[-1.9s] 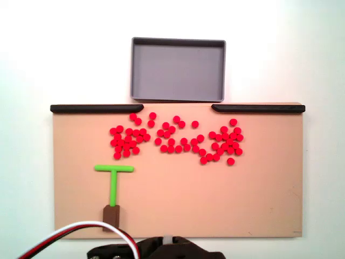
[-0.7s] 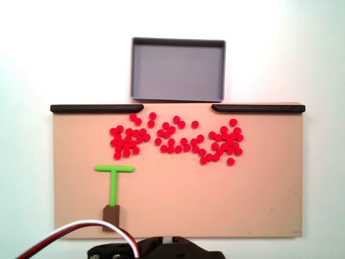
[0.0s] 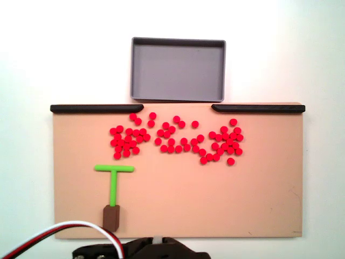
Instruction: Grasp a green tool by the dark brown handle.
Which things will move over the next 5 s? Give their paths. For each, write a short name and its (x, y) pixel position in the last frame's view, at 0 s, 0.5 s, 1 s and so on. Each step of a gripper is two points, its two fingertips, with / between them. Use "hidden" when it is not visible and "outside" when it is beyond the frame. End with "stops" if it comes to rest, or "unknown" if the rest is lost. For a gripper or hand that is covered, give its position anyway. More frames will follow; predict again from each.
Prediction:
black robot gripper: (155, 237)/(160, 237) (126, 240)/(130, 240) (105, 234)/(109, 235) (103, 235)/(107, 236) (104, 237)/(109, 238) (108, 236)/(112, 237) (107, 230)/(111, 231) (105, 223)/(110, 224) (105, 218)/(109, 219) (107, 220)/(112, 221) (108, 224)/(118, 226)

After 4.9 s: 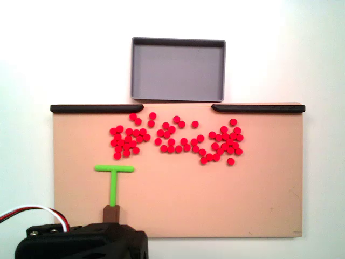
green T-shaped tool with brown handle: (113, 197) (113, 197) (113, 197) (113, 197) (113, 197) (114, 197) (114, 196) (119, 197) (125, 197) (136, 197) (155, 191)
black robot gripper: (109, 226)/(117, 227) (106, 220)/(122, 221) (104, 216)/(123, 217) (102, 215)/(122, 216) (103, 216)/(121, 216) (105, 216)/(122, 216) (106, 216)/(122, 216) (111, 219)/(129, 219) (119, 224)/(137, 221) (130, 226)/(150, 223) (150, 221)/(169, 217)

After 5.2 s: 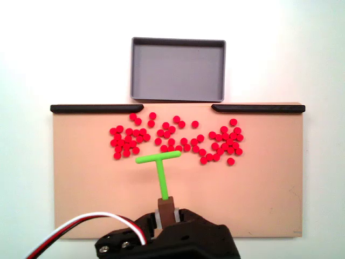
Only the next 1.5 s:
green T-shaped tool with brown handle: (163, 188) (174, 187) stops
black robot gripper: (157, 217)/(177, 214) (168, 216)/(187, 214) (165, 215)/(185, 216) (161, 215)/(181, 216)

